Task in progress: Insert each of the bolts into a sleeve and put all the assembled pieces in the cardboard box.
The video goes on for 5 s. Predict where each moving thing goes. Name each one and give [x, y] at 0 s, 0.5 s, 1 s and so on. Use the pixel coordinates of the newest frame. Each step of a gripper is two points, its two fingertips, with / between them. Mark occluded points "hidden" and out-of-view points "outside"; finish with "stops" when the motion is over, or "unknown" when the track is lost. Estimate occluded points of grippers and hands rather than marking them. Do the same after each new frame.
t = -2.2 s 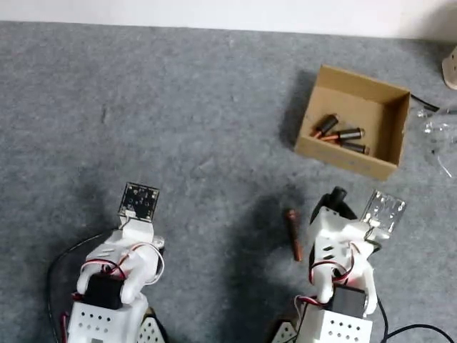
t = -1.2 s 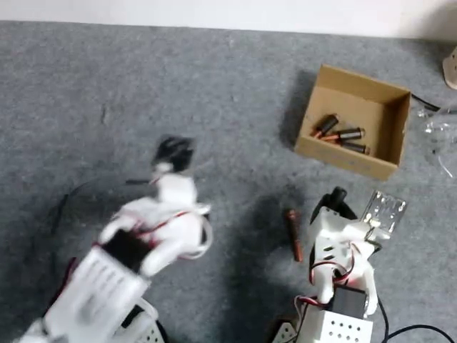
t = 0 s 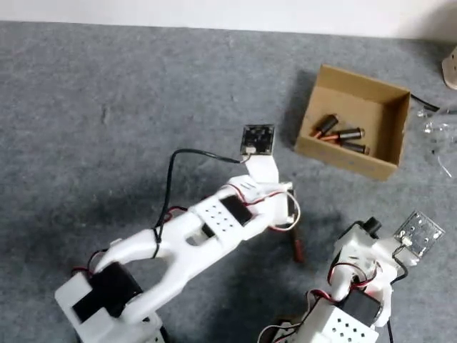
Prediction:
copper bolt: [294, 234] hidden hidden [294, 234] [294, 234] [294, 234] [294, 234] [294, 234] [291, 234] [286, 233] [272, 218]
left gripper: [271, 202]/[283, 202] [290, 233]/[312, 235] [288, 230]/[327, 232] [281, 227]/[325, 228] [276, 231]/[315, 233] [274, 233]/[303, 235] [275, 233]/[303, 235] [276, 230]/[302, 233] [278, 229]/[298, 232] [279, 229]/[292, 231] [268, 214]/[278, 216]

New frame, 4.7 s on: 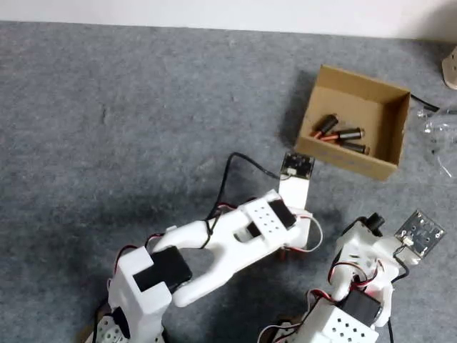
copper bolt: [284, 233] [264, 207] [246, 196] [207, 189] [196, 171] [194, 165] [191, 159] [191, 159] [185, 154] [173, 144] [207, 156]
black sleeve: [372, 224] [372, 224] [372, 224] [372, 224] [367, 205] [354, 199] [341, 194] [307, 166] [248, 175] [237, 187] [237, 187]
left gripper: [279, 229]/[289, 231] [261, 204]/[271, 206] [243, 189]/[253, 192] [203, 181]/[213, 184] [192, 168]/[203, 166] [190, 162]/[201, 160] [188, 156]/[199, 154] [188, 156]/[199, 154] [181, 152]/[192, 148] [169, 142]/[182, 137] [202, 155]/[217, 152]
right gripper: [363, 218]/[378, 230] [363, 218]/[378, 230] [363, 218]/[378, 230] [363, 218]/[378, 230] [358, 199]/[373, 210] [346, 195]/[361, 204] [333, 190]/[348, 197] [299, 164]/[314, 166] [240, 176]/[254, 168] [229, 190]/[243, 180] [229, 190]/[243, 180]

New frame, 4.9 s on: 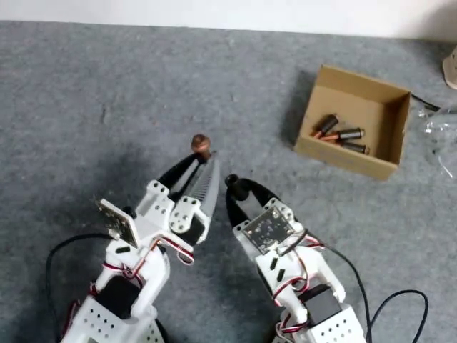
copper bolt: [206, 156] [211, 158] [216, 161] [221, 164] [216, 161] [216, 162] [222, 168] [228, 174] [234, 180] [213, 165] [192, 150]
black sleeve: [237, 187] [236, 188] [235, 189] [233, 190] [233, 190] [232, 189] [233, 191] [235, 193] [236, 194] [232, 191] [227, 187]
left gripper: [201, 154]/[216, 152] [206, 157]/[220, 154] [210, 160]/[225, 156] [214, 162]/[230, 159] [209, 159]/[224, 156] [210, 160]/[225, 156] [215, 166]/[231, 163] [221, 171]/[236, 170] [226, 177]/[242, 177] [205, 162]/[221, 160] [184, 148]/[199, 142]
right gripper: [229, 190]/[243, 180] [228, 191]/[242, 181] [227, 192]/[240, 181] [226, 193]/[239, 182] [225, 193]/[239, 182] [224, 191]/[238, 182] [225, 193]/[240, 184] [227, 195]/[242, 186] [228, 197]/[244, 188] [223, 194]/[240, 184] [219, 191]/[235, 181]

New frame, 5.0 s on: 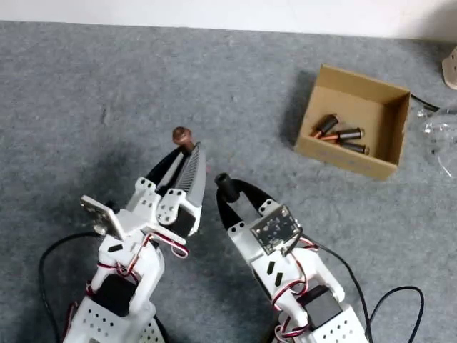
copper bolt: [192, 150] [199, 155] [205, 159] [211, 164] [216, 173] [218, 178] [219, 180] [232, 181] [246, 181] [265, 175] [294, 159]
black sleeve: [227, 187] [226, 189] [226, 192] [225, 194] [226, 194] [227, 194] [228, 194] [237, 189] [247, 184] [265, 175] [294, 159]
left gripper: [184, 148]/[199, 142] [191, 153]/[205, 148] [198, 158]/[211, 154] [205, 163]/[216, 160] [211, 171]/[222, 169] [213, 176]/[225, 173] [214, 177]/[226, 174] [178, 163]/[203, 159] [142, 149]/[179, 144] [123, 144]/[161, 140] [129, 154]/[150, 155]
right gripper: [219, 191]/[235, 181] [219, 193]/[234, 182] [218, 195]/[232, 184] [217, 197]/[231, 185] [218, 197]/[232, 186] [219, 197]/[233, 186] [220, 197]/[234, 186] [229, 190]/[244, 181] [238, 184]/[253, 175] [255, 174]/[271, 166] [285, 155]/[302, 152]

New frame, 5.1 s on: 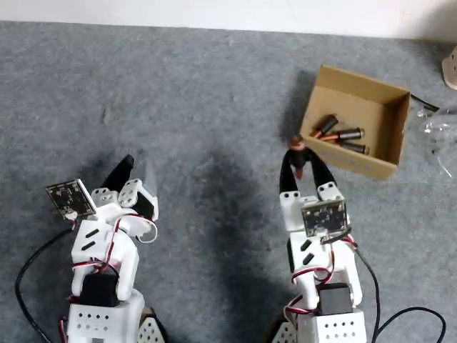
copper bolt: [298, 156] [304, 167] [322, 151] [345, 127] [358, 113] [350, 119] [343, 124] stops
black sleeve: [298, 157] [304, 166] [323, 150] [346, 125] [360, 111] [355, 116] [350, 121] hidden hidden [350, 121] [350, 121]
assembled bolt and sleeve: [325, 126] [325, 126] [325, 126] [325, 126] [323, 125] [319, 122] [315, 119] stops
left gripper: [130, 155]/[149, 157] [131, 161]/[138, 161] [132, 161]/[136, 162] [133, 160]/[137, 161] [134, 159]/[137, 160] [134, 159]/[137, 160] [134, 159]/[137, 160] [134, 159]/[137, 160] [134, 159]/[137, 160] [134, 159]/[137, 160] [137, 162]/[141, 162]
right gripper: [289, 153]/[306, 150] [295, 163]/[311, 160] [315, 147]/[330, 147] [339, 122]/[354, 126] [354, 106]/[367, 114] [350, 110]/[362, 122] [343, 109]/[357, 123] [320, 83]/[352, 91] [310, 138]/[340, 143] [304, 175]/[328, 180] [305, 181]/[325, 185]

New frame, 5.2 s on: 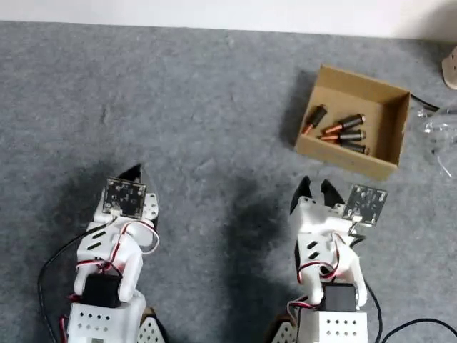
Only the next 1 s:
left gripper: [139, 164]/[144, 164] [125, 207]/[130, 207] [114, 242]/[119, 242]
right gripper: [307, 177]/[326, 180] [302, 205]/[321, 210] [298, 228]/[318, 234]

